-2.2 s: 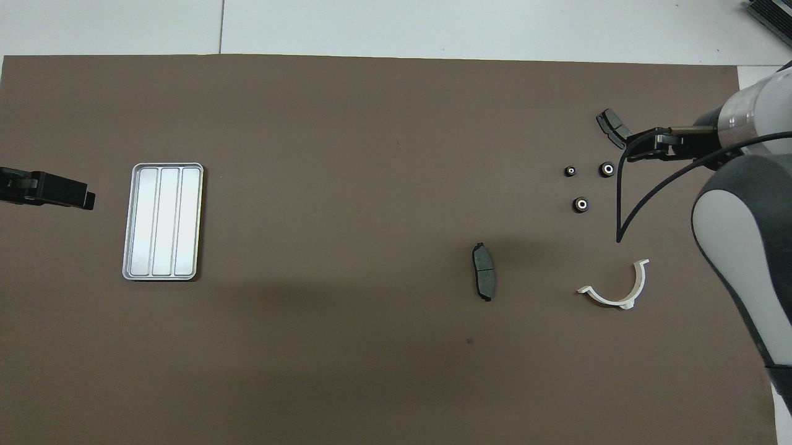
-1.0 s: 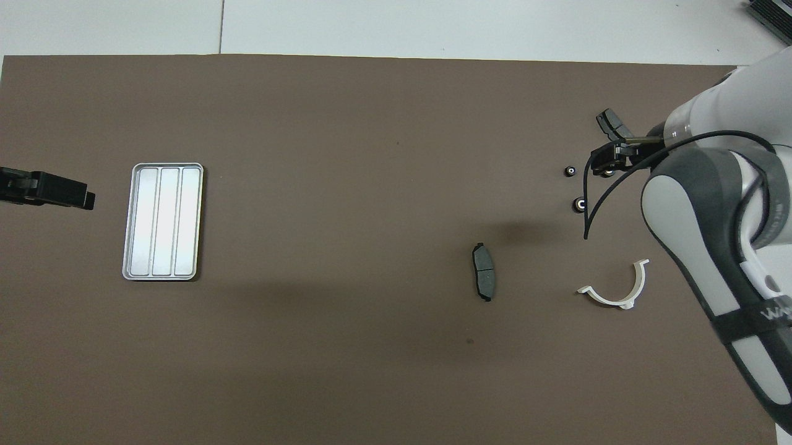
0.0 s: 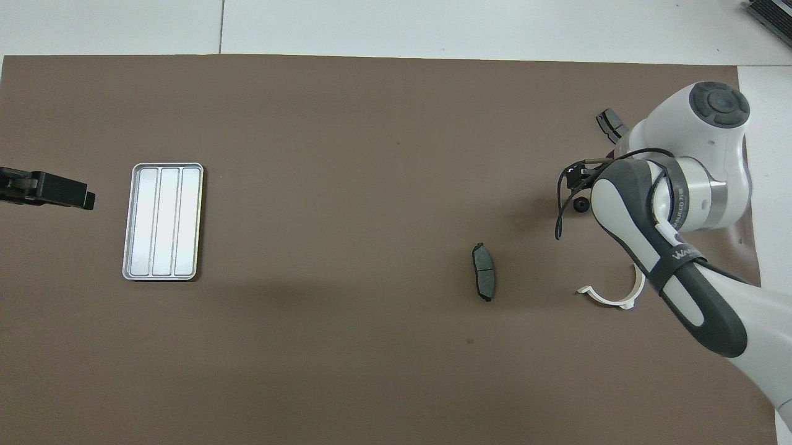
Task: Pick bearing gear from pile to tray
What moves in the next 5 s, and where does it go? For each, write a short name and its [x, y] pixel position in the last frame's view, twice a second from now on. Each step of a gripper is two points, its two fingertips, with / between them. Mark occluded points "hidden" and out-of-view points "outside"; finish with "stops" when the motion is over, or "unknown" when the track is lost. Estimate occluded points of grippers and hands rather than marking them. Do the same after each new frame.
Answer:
black bearing gear: [580, 204] [580, 204] [580, 204] hidden hidden hidden hidden hidden hidden hidden [317, 203]
robot's left gripper: [86, 200]/[20, 197] [86, 200]/[20, 197] [86, 200]/[20, 197] [86, 200]/[20, 197] [86, 201]/[20, 197] [86, 201]/[20, 197] [86, 200]/[20, 197] [104, 184]/[40, 181] [176, 156]/[122, 160] [260, 150]/[213, 164] [334, 190]/[295, 206]
robot's right gripper: [612, 192]/[573, 192] [599, 208]/[568, 208] [597, 205]/[573, 205] [592, 207]/[574, 206] [586, 197]/[570, 197] [511, 181]/[494, 184] [421, 196]/[404, 202] [346, 194]/[330, 199] [321, 207]/[294, 212] [387, 175]/[341, 183] [530, 125]/[486, 134]

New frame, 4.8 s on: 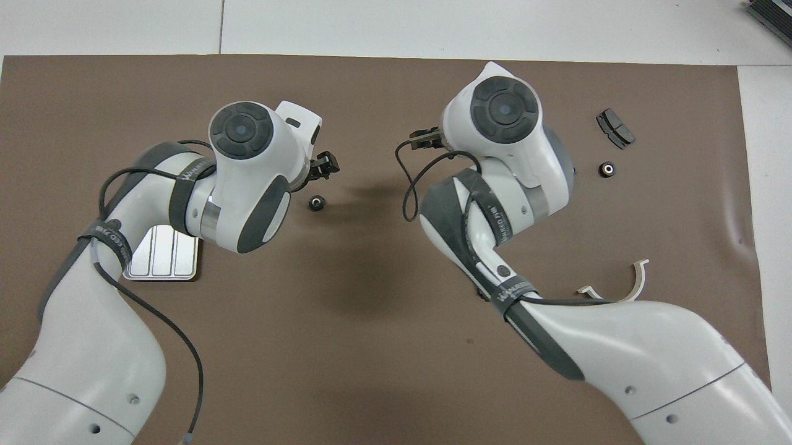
black bearing gear: [317, 203] hidden hidden hidden hidden hidden hidden hidden hidden [162, 251] [162, 251]
black bearing gear: [606, 169] hidden [606, 169] [606, 169] [606, 169] [606, 169] hidden hidden hidden hidden [332, 214]
robot's left gripper: [318, 170]/[276, 185] [331, 201]/[298, 215] [327, 203]/[303, 212] [326, 199]/[302, 208] [326, 198]/[303, 206] [323, 199]/[308, 204] [285, 183]/[269, 189] [157, 191]/[139, 196] [155, 234]/[138, 238] [166, 234]/[134, 240] [190, 183]/[140, 193]
robot's right gripper: [474, 133]/[427, 140] [578, 132]/[539, 141] [631, 159]/[598, 164] [622, 169]/[595, 173] [617, 169]/[601, 171] [616, 169]/[600, 171] [570, 153]/[554, 157] [437, 180]/[421, 184] [354, 209]/[337, 213] [339, 210]/[314, 215] [396, 178]/[355, 181]

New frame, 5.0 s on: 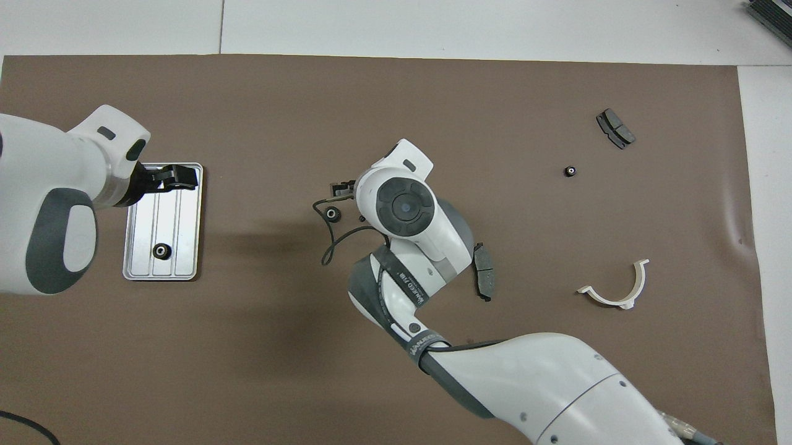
black bearing gear: [332, 214] [332, 214] [332, 214] hidden hidden hidden hidden [168, 220] [177, 237] stops
small black bearing gear: [569, 171] hidden hidden hidden hidden hidden hidden hidden hidden hidden [319, 208]
robot's left gripper: [186, 184]/[136, 194] [310, 174]/[264, 189] [345, 189]/[306, 202] [346, 208]/[320, 216] [341, 210]/[322, 216] [315, 191]/[300, 197] [183, 183]/[165, 188] [178, 228]/[162, 233] [186, 227]/[152, 236] [177, 198]/[128, 210] [235, 189]/[186, 203]
robot's right gripper: [392, 180]/[352, 183] [505, 136]/[466, 140] [567, 147]/[535, 150] [578, 166]/[551, 167] [582, 172]/[558, 173] [576, 174]/[566, 175] [558, 166]/[547, 167] [450, 160]/[438, 163] [363, 193]/[352, 196] [325, 200]/[309, 204] [387, 168]/[346, 174]

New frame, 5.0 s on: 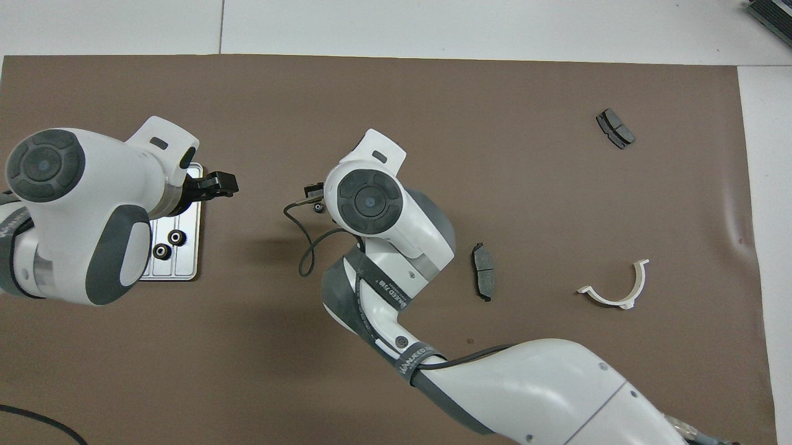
small black bearing gear: [319, 208] [319, 208] hidden hidden hidden hidden hidden [151, 225] stops
robot's left gripper: [241, 189]/[193, 203] [322, 187]/[281, 203] [335, 200]/[312, 209] [330, 205]/[311, 212] [320, 199]/[310, 203] [209, 176]/[197, 180] [146, 210]/[135, 212] [162, 225]/[137, 229] [163, 215]/[116, 214] [144, 196]/[88, 192] [107, 196]/[41, 193]
robot's right gripper: [400, 163]/[358, 168] [555, 139]/[503, 139] [650, 158]/[590, 152] [671, 187]/[611, 179] [676, 190]/[616, 184] [660, 195]/[600, 191] [663, 194]/[603, 190] [671, 194]/[611, 188] stops

